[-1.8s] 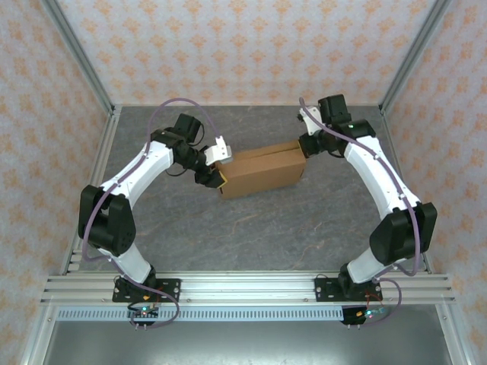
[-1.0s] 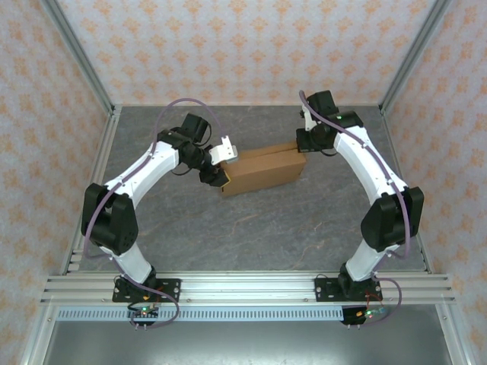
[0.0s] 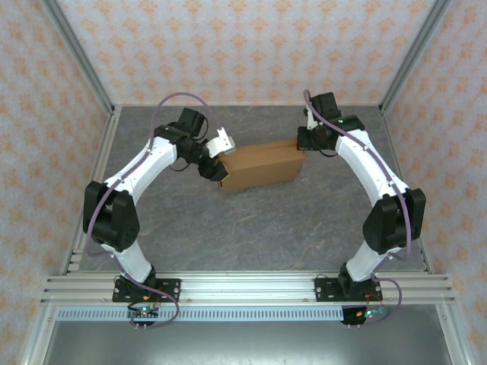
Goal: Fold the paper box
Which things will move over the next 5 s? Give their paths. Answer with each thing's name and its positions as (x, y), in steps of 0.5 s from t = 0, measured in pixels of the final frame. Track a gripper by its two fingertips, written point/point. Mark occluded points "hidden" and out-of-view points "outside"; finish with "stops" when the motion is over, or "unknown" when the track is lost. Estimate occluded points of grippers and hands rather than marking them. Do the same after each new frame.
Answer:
robot's left gripper: (222, 161)/(227, 174) (218, 159)/(225, 174) (215, 157)/(224, 172) (210, 149)/(222, 165) (204, 149)/(213, 155) (210, 153)/(212, 154) (215, 153)/(215, 153) (214, 149)/(215, 149) (214, 146)/(215, 146) (214, 145)/(214, 145) (215, 141)/(215, 141)

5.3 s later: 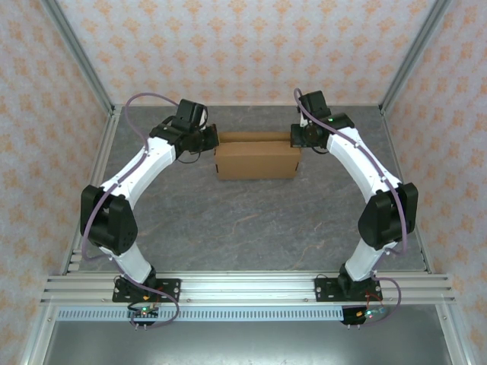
robot's left gripper: (215, 141)/(215, 141) (215, 142)/(215, 142) (213, 143)/(213, 143) (212, 144)/(212, 144) (213, 143)/(213, 143) (212, 145)/(212, 145) (211, 149)/(214, 148) (203, 157)/(215, 157) (200, 161)/(214, 160) (198, 140)/(212, 130) (208, 140)/(219, 130)

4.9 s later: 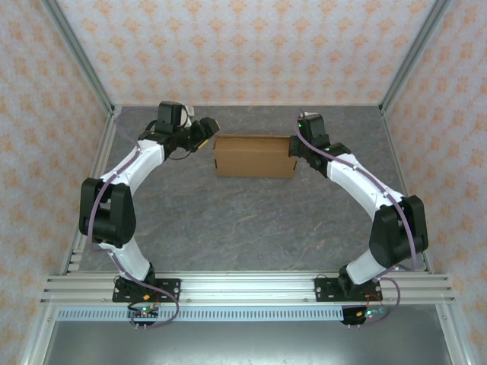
robot's left gripper: (207, 139)/(218, 129) (215, 145)/(222, 137) (215, 146)/(220, 140) (215, 145)/(220, 140) (215, 145)/(220, 140) (214, 146)/(220, 140) (214, 148)/(220, 142) (212, 152)/(221, 144) (214, 151)/(218, 147) stops
robot's right gripper: (300, 142)/(300, 142) (299, 143)/(300, 143) (298, 148)/(305, 148) (291, 152)/(306, 150) (300, 140)/(316, 143) (294, 137)/(304, 144) (295, 140)/(299, 144) stops

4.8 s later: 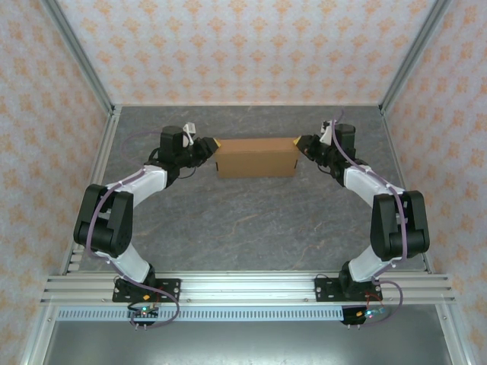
brown cardboard box: (256, 157) (256, 158) (257, 162) (258, 170) (258, 175) (257, 171) (254, 162) (252, 152) stops
robot's left gripper: (215, 149)/(218, 146) (215, 149)/(219, 146) (215, 159)/(220, 156) (215, 192)/(223, 189) (206, 195)/(219, 191) (209, 184)/(222, 179) (214, 173)/(225, 168) (213, 152)/(225, 147) (206, 152)/(222, 147) (157, 160)/(185, 154) (133, 177)/(163, 171)
robot's right gripper: (297, 143)/(298, 144) (296, 140)/(298, 142) (296, 150)/(299, 152) (295, 181)/(299, 183) (297, 178)/(309, 182) (291, 170)/(305, 175) (283, 169)/(292, 173) (280, 149)/(289, 153) (283, 141)/(299, 146) (326, 142)/(352, 148) (346, 176)/(373, 188)

